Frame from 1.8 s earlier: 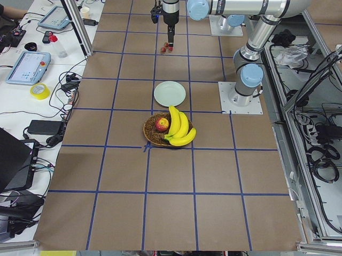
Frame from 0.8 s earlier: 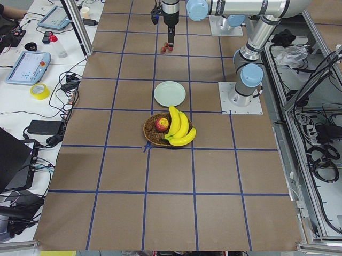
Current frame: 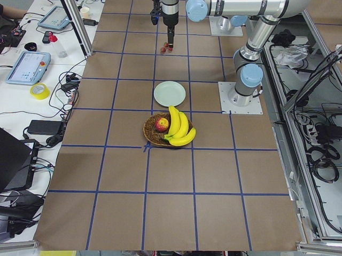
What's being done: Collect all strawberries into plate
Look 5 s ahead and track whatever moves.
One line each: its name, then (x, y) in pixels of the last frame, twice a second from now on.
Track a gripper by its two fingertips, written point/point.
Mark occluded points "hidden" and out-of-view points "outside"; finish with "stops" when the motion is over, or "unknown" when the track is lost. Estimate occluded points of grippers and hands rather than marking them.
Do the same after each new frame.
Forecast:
red strawberry: (163, 50) (163, 50) (163, 50) (163, 50) (163, 50) (162, 50) (162, 50) (164, 54) (166, 58) stops
robot's right gripper: (157, 21)/(157, 13) (156, 38)/(157, 30) (158, 49)/(159, 41) (161, 55)/(162, 47) (163, 55)/(164, 49) (162, 53)/(163, 50) (162, 55)/(163, 53) (166, 60)/(167, 57) (164, 58)/(166, 51) (164, 47)/(168, 39) (166, 48)/(172, 41)

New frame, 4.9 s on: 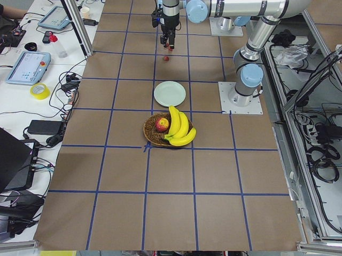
red strawberry: (170, 49) (170, 49) (170, 49) (170, 50) (170, 53) (168, 59) (166, 64) (161, 60) stops
robot's right gripper: (165, 47)/(171, 41) (167, 51)/(173, 45) (168, 51)/(172, 48) (168, 51)/(171, 49) (168, 56)/(170, 54) (165, 63)/(167, 61) (165, 65)/(167, 62) (163, 63)/(169, 57) (161, 52)/(167, 45) (162, 45)/(165, 38) (166, 49)/(169, 42)

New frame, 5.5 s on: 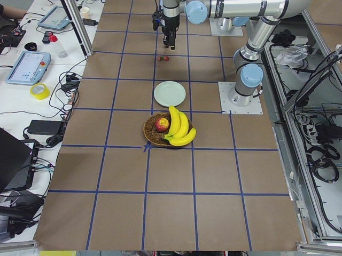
red strawberry: (166, 45) (167, 51) (167, 58) (167, 64) (167, 67) stops
robot's left gripper: (173, 50)/(173, 39) (173, 50)/(174, 39) (173, 50)/(174, 39) (173, 50)/(174, 39) (173, 50)/(174, 39) (173, 50)/(173, 39) (169, 52)/(170, 41) (167, 56)/(167, 45) (165, 62)/(165, 51) (166, 67)/(167, 56) (167, 71)/(167, 60)
robot's right gripper: (167, 48)/(168, 45) (165, 48)/(167, 46) (167, 59)/(169, 57) (167, 68)/(169, 66) (166, 69)/(170, 65) (167, 58)/(172, 50) (165, 30)/(168, 22) (165, 8)/(166, 1) outside outside outside

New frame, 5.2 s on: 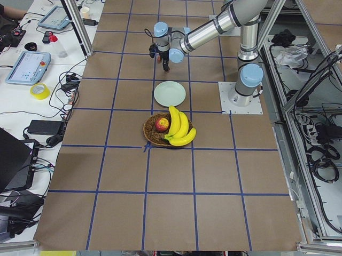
red strawberry: (167, 68) (166, 68) (166, 68) (166, 68) (165, 74) (165, 83) (166, 92) (166, 101) stops
robot's left gripper: (167, 71)/(167, 61) (168, 72)/(168, 65) (168, 71)/(168, 67) (166, 70)/(166, 67) (166, 76)/(166, 73) (168, 91)/(168, 87) (169, 97)/(169, 91) (167, 89)/(166, 79) (164, 68)/(162, 58) (159, 63)/(157, 53) (161, 64)/(158, 54)

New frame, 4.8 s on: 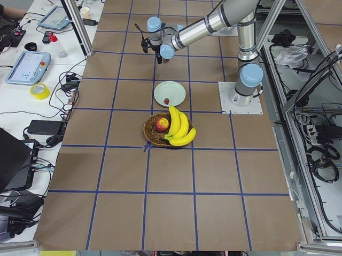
red strawberry: (159, 59) (160, 59) (158, 61) (156, 65) (154, 70) (160, 80) (166, 90) (168, 88) (171, 86) stops
robot's left gripper: (160, 64)/(157, 53) (161, 64)/(159, 55) (161, 62)/(160, 58) (154, 61)/(153, 57) (156, 73)/(156, 70) (164, 88)/(164, 85) (167, 93)/(167, 88) (166, 83)/(164, 73) (165, 64)/(161, 55) (168, 63)/(164, 54) (169, 63)/(166, 57)

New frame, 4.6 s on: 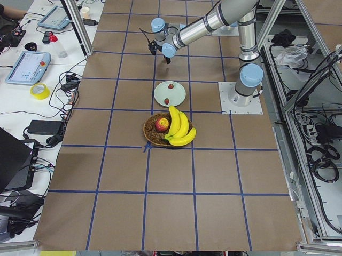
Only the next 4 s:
red strawberry: (166, 58) (167, 58) (163, 63) (158, 68) (160, 79) (164, 85) (168, 89) stops
robot's left gripper: (168, 64)/(164, 55) (169, 62)/(167, 58) (162, 62)/(160, 59) (158, 71)/(157, 68) (161, 83)/(161, 80) (167, 92)/(166, 89) (167, 93)/(166, 86) (157, 74)/(156, 64) (153, 50)/(154, 40)

